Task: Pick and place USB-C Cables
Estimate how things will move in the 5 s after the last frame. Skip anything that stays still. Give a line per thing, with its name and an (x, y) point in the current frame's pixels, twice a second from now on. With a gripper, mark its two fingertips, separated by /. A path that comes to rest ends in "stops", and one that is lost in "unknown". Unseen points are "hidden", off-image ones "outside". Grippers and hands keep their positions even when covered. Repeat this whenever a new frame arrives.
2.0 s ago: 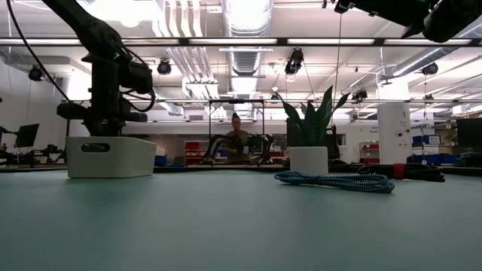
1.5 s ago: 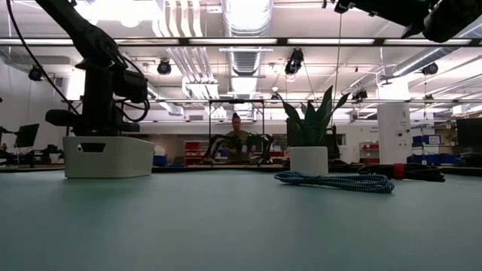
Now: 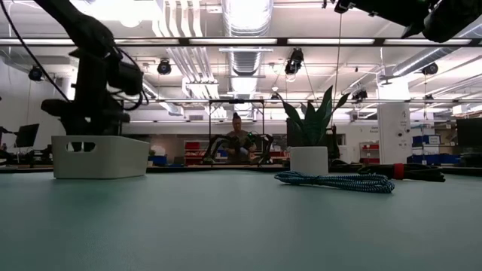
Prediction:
black cable bundle with red strap: (402, 172) (402, 172) (402, 172) (402, 172) (402, 172) (402, 172) (402, 172) (402, 172) (401, 172) (381, 162) (288, 116)
robot's left gripper: (79, 149)/(87, 150) (134, 105)/(140, 103) (158, 83)/(161, 78) (154, 86)/(156, 81) (153, 83)/(156, 77) (155, 78)/(157, 72) stops
robot's right gripper: outside outside (275, 21)/(275, 21) (363, 109)/(363, 109) (394, 151)/(394, 151) (389, 148)/(390, 148) (399, 160)/(403, 154) (402, 172)/(405, 165) (395, 182)/(397, 179) (377, 169)/(379, 168) (282, 118)/(284, 120)

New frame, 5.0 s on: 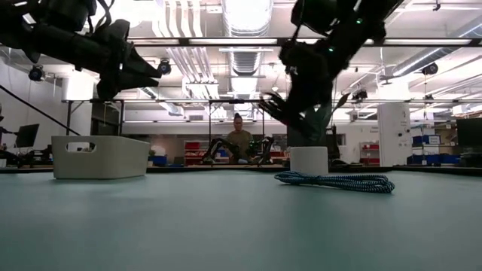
black cable bundle with red strap: (288, 116) (237, 46) (224, 27) (220, 30) (221, 30) (220, 36) (220, 40) (220, 39) (220, 39) (218, 40) (209, 40)
robot's left gripper: (155, 79)/(157, 73) (164, 45)/(164, 37) (180, 23)/(179, 14) (202, 47)/(204, 42) (202, 40)/(208, 33) (210, 44)/(218, 40) (202, 52)/(212, 50) (207, 46)/(217, 42) (214, 49)/(220, 47) (215, 48)/(218, 47) (205, 51)/(208, 50)
robot's right gripper: (282, 118)/(284, 120) (232, 43)/(232, 47) (221, 20)/(221, 24) (215, 24)/(216, 28) (216, 27)/(217, 30) (215, 32)/(217, 36) (215, 37)/(217, 40) (215, 35)/(217, 38) (214, 34)/(216, 37) (213, 32)/(218, 40) (226, 35)/(231, 43)

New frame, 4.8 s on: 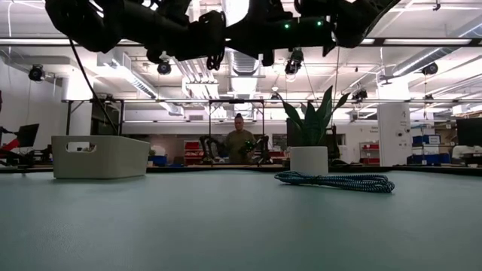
black cable bundle with red strap: (216, 41) (197, 39) (162, 63) (127, 86) (118, 106) (115, 124) (114, 138) (109, 149) (107, 155) (107, 159) (107, 163)
robot's left gripper: (211, 50)/(214, 49) (191, 48)/(194, 47) (165, 43)/(168, 43) (117, 84)/(120, 85) (100, 107)/(104, 108) (98, 118)/(101, 119) (105, 130)/(109, 131) (110, 140)/(113, 140) (112, 145)/(116, 145) (107, 151)/(111, 152) (104, 159)/(108, 159)
robot's right gripper: (219, 33)/(224, 42) (237, 36)/(242, 44) (246, 42)/(251, 49) (246, 43)/(251, 49) (246, 46)/(252, 51) (247, 46)/(252, 52) (247, 48)/(252, 53) stops

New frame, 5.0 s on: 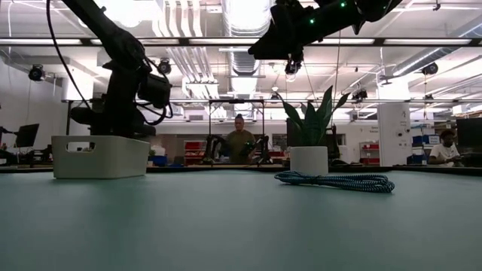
robot's left gripper: (104, 159)/(108, 159) (106, 159)/(110, 160) (107, 159)/(111, 160) (105, 159)/(115, 161) (103, 144)/(113, 145) (121, 116)/(130, 115) (161, 69)/(164, 66) (160, 64)/(157, 62) (155, 52)/(152, 49) stops
robot's right gripper: (248, 51)/(253, 56) (248, 52)/(253, 56) (248, 52)/(253, 57) (249, 52)/(254, 57) (249, 52)/(254, 57) (249, 52)/(254, 59) (246, 48)/(251, 56) (262, 97)/(268, 105) (311, 116)/(320, 126) (310, 102)/(317, 111) (320, 126)/(327, 132)

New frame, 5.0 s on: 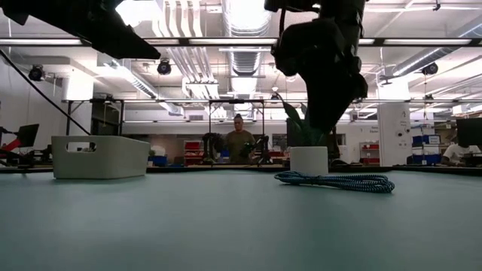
blue braided cable bundle: (335, 181) (335, 181) (333, 181) (332, 180) (322, 174) (294, 144) (253, 88) (229, 56) (224, 51) stops
robot's left gripper: (157, 53)/(154, 50) (157, 53)/(154, 49) (158, 50)/(155, 47) (160, 47)/(157, 43) (161, 46)/(160, 41) (162, 42)/(161, 36) (167, 29)/(166, 22) (174, 13)/(171, 4) (192, 13)/outside (208, 22)/(206, 5) (224, 34)/(226, 20)
robot's right gripper: (320, 126)/(327, 132) (325, 150)/(337, 154) (332, 186)/(342, 184) (337, 190)/(341, 188) (337, 189)/(337, 188) (297, 155)/(297, 155) (251, 101)/(251, 101) (224, 61)/(224, 61) (220, 61)/(221, 61) stops

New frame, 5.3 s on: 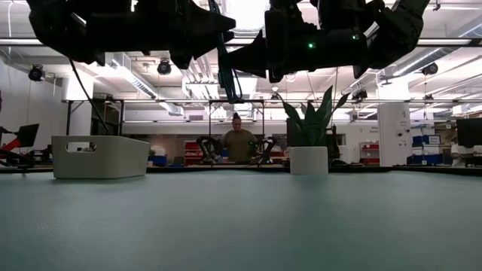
blue braided cable bundle: (224, 52) (224, 52) (220, 48) (190, 52) (145, 69) (123, 102) (99, 119) (99, 129) (99, 140) (99, 148) (99, 149)
robot's left gripper: (228, 33)/(229, 22) (228, 27)/(228, 25) (226, 23)/(226, 22) (200, 31)/(201, 31) (158, 55)/(159, 55) (139, 85)/(140, 85) (121, 104)/(122, 105) (117, 125)/(118, 126) (115, 133)/(117, 134) (119, 135)/(121, 135) (119, 135)/(121, 135)
robot's right gripper: (220, 60)/(220, 60) (219, 60)/(221, 62) (220, 55)/(224, 61) (236, 34)/(240, 41) (241, 1)/(245, 8) (242, 8)/(247, 13) (243, 15)/(248, 20) (244, 20)/(249, 24) stops

